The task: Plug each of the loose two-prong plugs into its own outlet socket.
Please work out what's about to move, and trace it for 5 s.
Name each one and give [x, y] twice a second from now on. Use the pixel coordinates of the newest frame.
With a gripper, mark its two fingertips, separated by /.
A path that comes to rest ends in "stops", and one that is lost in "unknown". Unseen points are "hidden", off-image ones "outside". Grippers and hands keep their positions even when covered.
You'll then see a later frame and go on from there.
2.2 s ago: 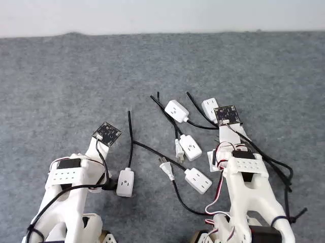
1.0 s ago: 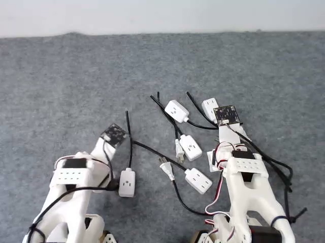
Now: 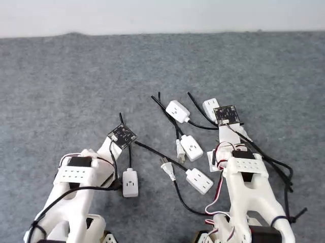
left gripper: [119, 181]/[122, 185] [122, 149]/[125, 153] [130, 149]/[134, 153] [122, 136]/[126, 140] [112, 123]/[118, 126] [101, 108]/[107, 110] [104, 119]/[110, 121] [106, 128]/[114, 130] [104, 127]/[121, 132] [105, 131]/[123, 136] [105, 128]/[123, 133]
right gripper: [221, 163]/[234, 161] [221, 163]/[234, 161] [221, 163]/[234, 161] [221, 163]/[234, 161] [221, 163]/[234, 161] [221, 163]/[234, 161] [221, 163]/[234, 161] [219, 162]/[231, 160] [207, 158]/[219, 154] [194, 155]/[205, 149] [185, 153]/[195, 147]

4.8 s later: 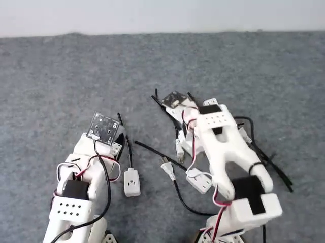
left gripper: [105, 128]/[123, 133] [105, 128]/[123, 133] [91, 126]/[110, 128] [92, 125]/[111, 127] [93, 124]/[112, 126] [93, 124]/[112, 126] [92, 124]/[111, 126] [87, 123]/[106, 124] [81, 121]/[100, 121] [81, 121]/[100, 121] [84, 121]/[103, 121]
right gripper: [190, 153]/[201, 147] [177, 153]/[187, 147] [170, 151]/[181, 146] [173, 147]/[184, 142] [172, 146]/[184, 142] [167, 150]/[179, 145] [164, 152]/[175, 146] [165, 152]/[176, 147] [166, 153]/[177, 148] [174, 148]/[184, 143] [177, 145]/[184, 142]

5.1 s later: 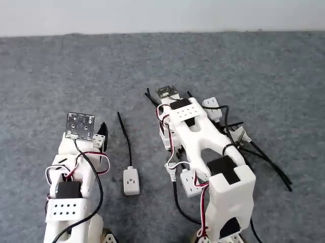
white two-prong plug with black cord: [176, 136] [176, 136] [177, 130] [185, 116] [193, 102] [186, 92] [160, 87] [144, 77] [141, 54] [143, 52] [155, 73]
white outlet socket with black cord: [187, 138] [187, 138] [187, 136] hidden hidden hidden [178, 113] hidden [178, 113] stops
white outlet socket with black cord: [181, 112] [181, 112] [181, 112] [185, 109] [188, 106] [190, 104] [190, 104] [190, 104] hidden hidden hidden
left gripper: [85, 121]/[104, 121] [87, 121]/[106, 121] [87, 121]/[106, 121] [92, 121]/[111, 122] [96, 121]/[115, 123] [108, 121]/[125, 126] [127, 119]/[143, 127] [140, 111]/[158, 120] [147, 98]/[165, 108] [154, 90]/[172, 105] [147, 85]/[166, 100]
right gripper: [178, 145]/[184, 142] [178, 143]/[184, 141] [179, 137]/[185, 135] [187, 125]/[193, 123] [194, 114]/[200, 112] [188, 107]/[195, 105] [166, 105]/[172, 101] [153, 95]/[160, 89] [152, 76]/[160, 69] [154, 74]/[162, 67] [157, 83]/[165, 76]

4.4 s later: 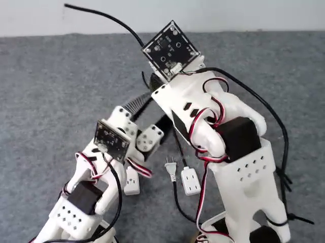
white two-prong plug with black cord: [141, 48] [153, 69] [165, 90] [177, 107] [189, 105] [202, 105] [186, 130] [184, 152] [179, 156] [174, 160] [173, 170]
left gripper: [155, 91]/[173, 106] [149, 86]/[167, 101] [142, 81]/[162, 95] [136, 78]/[157, 91] [126, 85]/[148, 91] [82, 93]/[103, 92] [77, 100]/[96, 99] stops
right gripper: [154, 72]/[161, 66] [156, 81]/[164, 74] [159, 89]/[167, 82] [163, 97]/[171, 90] [178, 101]/[186, 94] [204, 112]/[210, 107] [190, 139]/[196, 133] [189, 158]/[192, 152] [184, 159]/[186, 152] [180, 161]/[180, 154] [176, 167]/[175, 160]

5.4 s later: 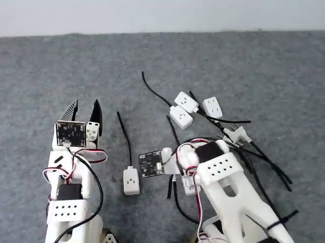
white two-prong plug with black cord: [176, 166] [179, 170] [167, 177] [160, 181] hidden [158, 91] [160, 77] [145, 89] [135, 108] [151, 123] [167, 137]
left gripper: [78, 99]/[97, 99] [78, 99]/[97, 99] [78, 99]/[97, 99] [82, 100]/[101, 101] [99, 99]/[118, 102] [126, 93]/[145, 99] [157, 98]/[175, 115] [168, 118]/[190, 144] [157, 124]/[180, 150] [156, 122]/[176, 146] [155, 120]/[173, 143]
right gripper: [180, 162]/[179, 155] [182, 167]/[181, 159] [178, 172]/[177, 165] [176, 167]/[175, 160] [173, 135]/[176, 129] [170, 103]/[176, 96] [172, 86]/[180, 79] [157, 94]/[166, 86] [147, 113]/[155, 105] [152, 116]/[160, 108] [157, 119]/[165, 111]

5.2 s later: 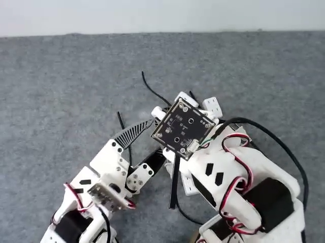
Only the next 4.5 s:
white two-prong plug with black cord: [174, 143] [173, 148] [168, 156] [171, 168] [179, 181] [177, 183] [175, 186] [176, 186] [178, 186] [179, 186]
left gripper: [154, 119]/[171, 141] [136, 115]/[155, 130] [114, 106]/[135, 113] [105, 103]/[126, 106] [105, 103]/[126, 106] [105, 103]/[126, 106] [105, 103]/[126, 106] [107, 104]/[128, 107] [109, 104]/[130, 109] [111, 105]/[132, 109]
right gripper: [159, 120]/[167, 112] [163, 132]/[170, 125] [168, 149]/[172, 142] [174, 162]/[176, 155] [180, 173]/[180, 166] [179, 176]/[179, 169] [177, 178]/[177, 171] [178, 178]/[178, 171] [180, 178]/[180, 171] [182, 179]/[181, 167]

